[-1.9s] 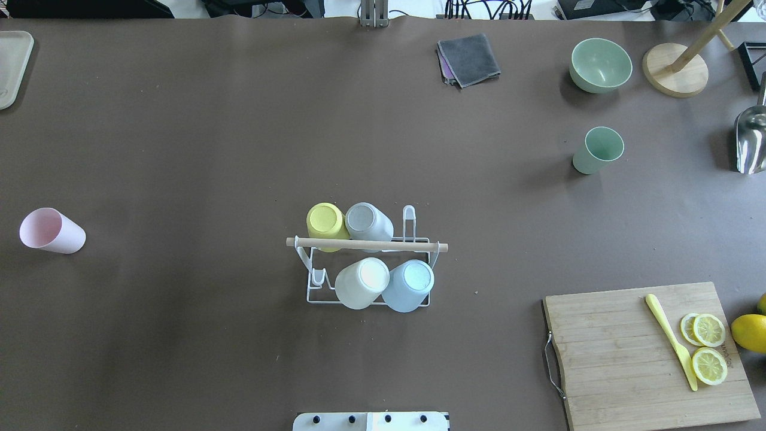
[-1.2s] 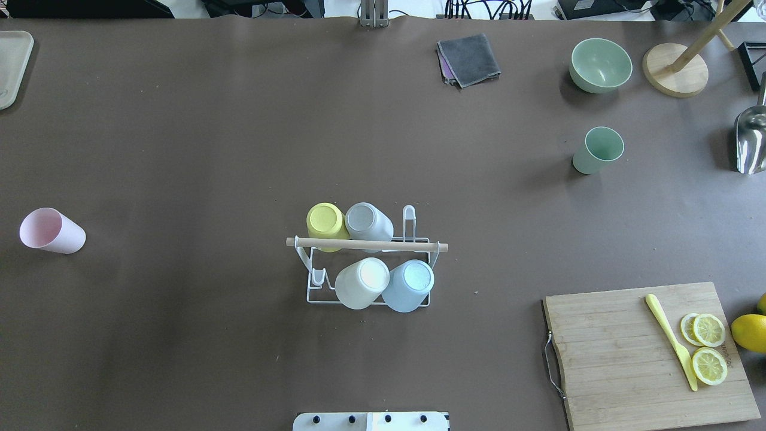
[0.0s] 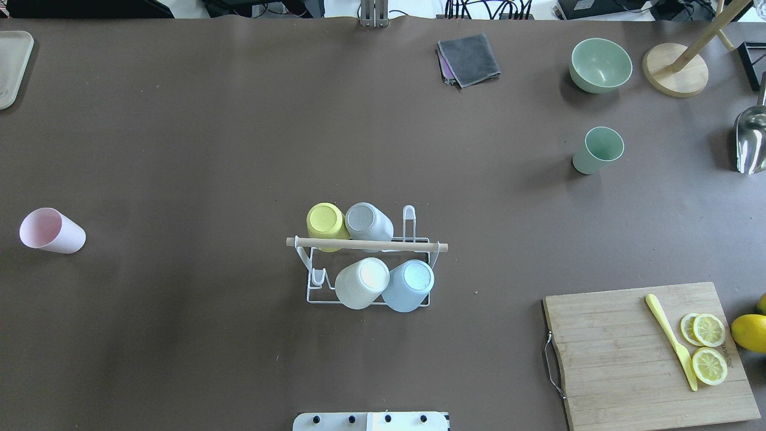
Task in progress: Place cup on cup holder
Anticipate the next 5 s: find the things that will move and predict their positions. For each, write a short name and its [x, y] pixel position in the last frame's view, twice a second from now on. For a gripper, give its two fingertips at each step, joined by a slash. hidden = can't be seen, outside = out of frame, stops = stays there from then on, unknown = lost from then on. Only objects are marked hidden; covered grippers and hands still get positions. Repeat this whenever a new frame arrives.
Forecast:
robot's left gripper: outside outside outside outside outside outside outside outside outside/[3, 146] outside/[33, 159] [15, 155]/[59, 167]
robot's right gripper: outside outside [752, 171]/outside [669, 161]/[715, 146] [607, 150]/[649, 131] [573, 133]/[608, 109] [562, 143]/[587, 113] [563, 166]/[576, 131] [568, 181]/[572, 144] [577, 180]/[575, 143] [587, 171]/[582, 135]

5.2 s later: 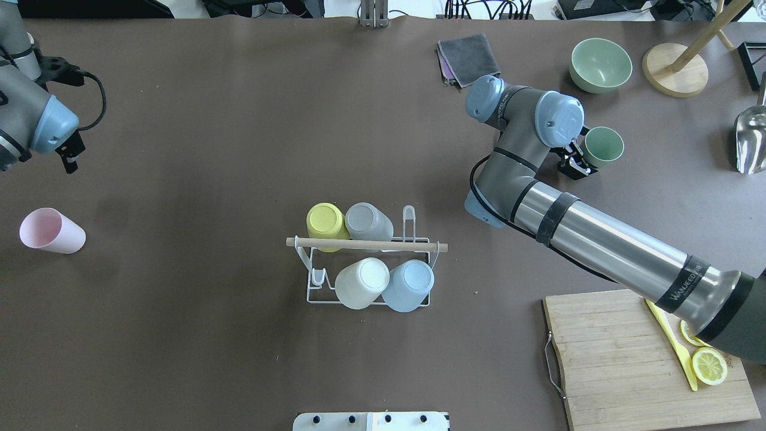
mint green cup: [598, 150] [601, 150] [605, 150] [607, 149] [610, 147] [611, 142] [606, 134] [601, 120] [604, 105] hidden hidden
robot's left gripper: [26, 158]/[69, 170] [41, 176]/[83, 187] [42, 195]/[84, 206] [44, 206]/[86, 215] [44, 212]/[85, 220] [41, 218]/[83, 226] [41, 225]/[83, 233] [39, 230]/[80, 238] [47, 232]/[88, 240] [46, 234]/[87, 242] [49, 238]/[81, 244]
robot's right gripper: [592, 171]/[587, 135] [598, 173]/[593, 137] [602, 175]/[596, 139] [604, 175]/[599, 139] [608, 174]/[603, 140] [608, 169]/[604, 142] [602, 159]/[599, 132] [593, 147]/[593, 119] [595, 131]/[598, 102] [600, 127]/[603, 96] [612, 118]/[616, 86]

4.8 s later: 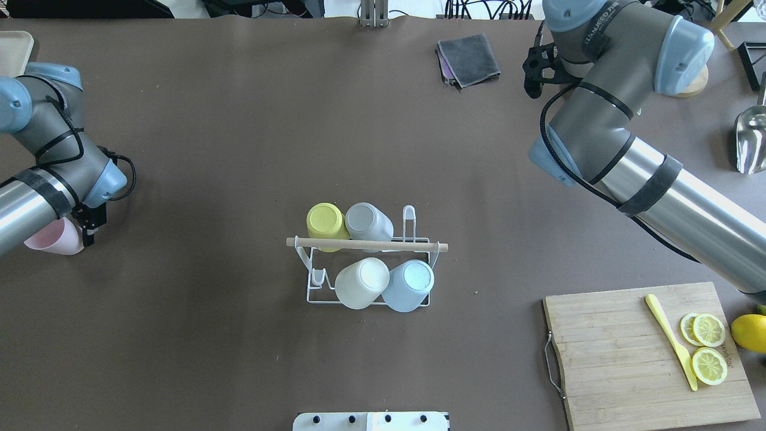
pink cup: [53, 232] [49, 229] [34, 201] [21, 181] [10, 170] hidden [37, 114] [85, 91] [116, 95] [158, 112] [222, 159]
mint green cup: hidden hidden [651, 133] [642, 135] [625, 140] [606, 140] [578, 113] [494, 109] [459, 117] [436, 132] [419, 164]
robot's left gripper: [47, 236]/[85, 243] [44, 235]/[76, 241] [36, 208]/[69, 215] [10, 185]/[43, 195] outside/[30, 193] outside/[28, 158] [36, 95]/[66, 117] [92, 69]/[122, 88] [106, 60]/[134, 78] [159, 87]/[182, 105] [226, 130]/[245, 151]
robot's right gripper: [601, 124]/[604, 92] [648, 138]/[655, 105] [644, 152]/[655, 120] [620, 160]/[631, 129] [596, 164]/[605, 134] [570, 157]/[583, 126] [540, 116]/[559, 88] [452, 100]/[480, 77] [410, 104]/[442, 87] [402, 118]/[433, 107] [389, 151]/[420, 142]

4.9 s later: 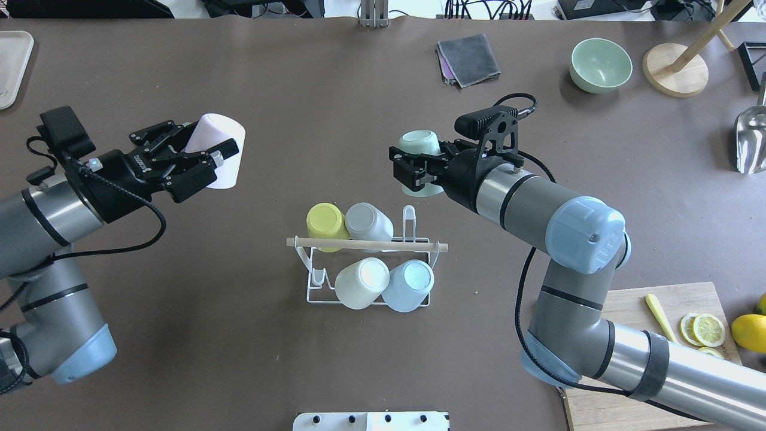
pink cup: [214, 151] [291, 225] [309, 268] [314, 287] [315, 288] [315, 283] [311, 274] [311, 272] [310, 265] [310, 259] [310, 254]
mint green cup: [420, 163] [411, 170] [400, 190] [401, 192] [409, 178] [405, 179] [400, 188] [399, 194] [399, 199] [402, 211] [407, 225]
robot's left gripper: [219, 125]/[239, 145] [296, 194]/[317, 225] [323, 251]/[343, 289] [318, 258]/[337, 298] [322, 259]/[342, 297] [321, 258]/[341, 295] [313, 245]/[335, 280] [313, 246]/[335, 279] [312, 239]/[334, 272] [314, 232]/[336, 265] [313, 227]/[335, 260]
robot's right gripper: [390, 149]/[421, 140] [379, 157]/[411, 147] [365, 176]/[396, 161] [361, 200]/[389, 175] [378, 174]/[405, 149] [371, 175]/[398, 150] [368, 185]/[394, 162] [367, 191]/[394, 168] [367, 198]/[393, 174] [366, 199]/[394, 174] [364, 203]/[399, 170]

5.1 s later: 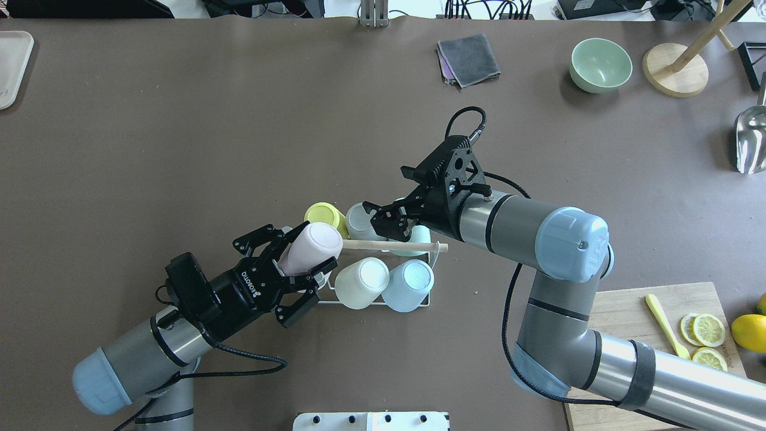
pink cup: [310, 253] [309, 253] [309, 253] [306, 254] [313, 278] stops
robot's left gripper: [312, 227]/[335, 259] [312, 227]/[334, 258] [311, 227]/[333, 258] [308, 227]/[331, 258] [292, 223]/[324, 265] [262, 184]/[297, 227] [188, 85]/[231, 119] [90, 66]/[136, 93] [40, 81]/[90, 104] outside outside
robot's right gripper: [363, 203]/[399, 170] [363, 202]/[399, 169] [369, 193]/[407, 161] [471, 164]/[515, 139] [630, 143]/[680, 137] [681, 144]/[733, 147] [750, 157]/outside outside outside outside outside

